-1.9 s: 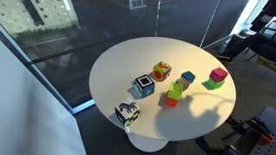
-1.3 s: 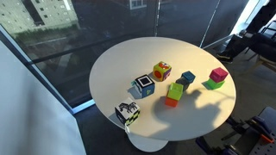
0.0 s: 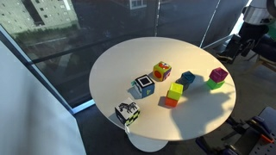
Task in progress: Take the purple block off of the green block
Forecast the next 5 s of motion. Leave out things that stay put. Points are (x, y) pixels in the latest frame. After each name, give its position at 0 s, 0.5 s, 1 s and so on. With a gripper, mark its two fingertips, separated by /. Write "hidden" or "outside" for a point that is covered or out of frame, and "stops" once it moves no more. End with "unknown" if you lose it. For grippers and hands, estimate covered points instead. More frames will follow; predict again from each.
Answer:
purple block: (219, 75) (219, 75) (219, 75) (219, 75) (219, 75) (219, 75) (219, 75) (219, 75) (219, 75) (219, 72) (216, 68)
gripper: (243, 56)/(230, 63) (243, 60)/(230, 66) (241, 65)/(227, 70) (240, 65)/(227, 70) (239, 66)/(226, 71) (234, 67)/(222, 72) (231, 68)/(218, 73) (228, 69)/(216, 75) (226, 72)/(215, 77) (222, 72)/(215, 75) (220, 66)/(213, 69)

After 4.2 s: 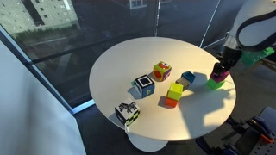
purple block: (220, 75) (218, 70) (214, 67) (209, 67) (203, 70) (199, 72) (198, 72) (197, 74) stops
gripper: (224, 74)/(216, 78) (221, 70)/(214, 73) (218, 65)/(212, 68) (212, 67)/(206, 69) (206, 69)/(200, 72) (202, 71)/(196, 74) (200, 72)/(194, 74) (202, 71)/(192, 74) (203, 70)/(191, 74) (203, 67)/(191, 71) (200, 66)/(188, 70)

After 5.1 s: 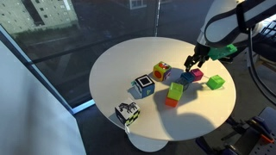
gripper: (199, 67)/(187, 71) (198, 71)/(186, 76) (200, 75)/(189, 81) (204, 79)/(192, 85) (203, 82)/(192, 88) (202, 82)/(191, 88) (202, 82)/(191, 88) (201, 83)/(190, 89) (200, 83)/(189, 89) (199, 82)/(188, 88) (199, 82)/(187, 87)

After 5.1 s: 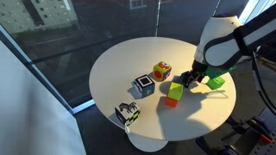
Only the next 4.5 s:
gripper: (198, 82)/(186, 87) (198, 81)/(186, 86) (199, 81)/(186, 86) (199, 81)/(186, 85) (199, 79)/(186, 83) (201, 77)/(188, 81) (207, 74)/(193, 78) (219, 74)/(204, 79) (228, 68)/(212, 75) (231, 58)/(215, 66)

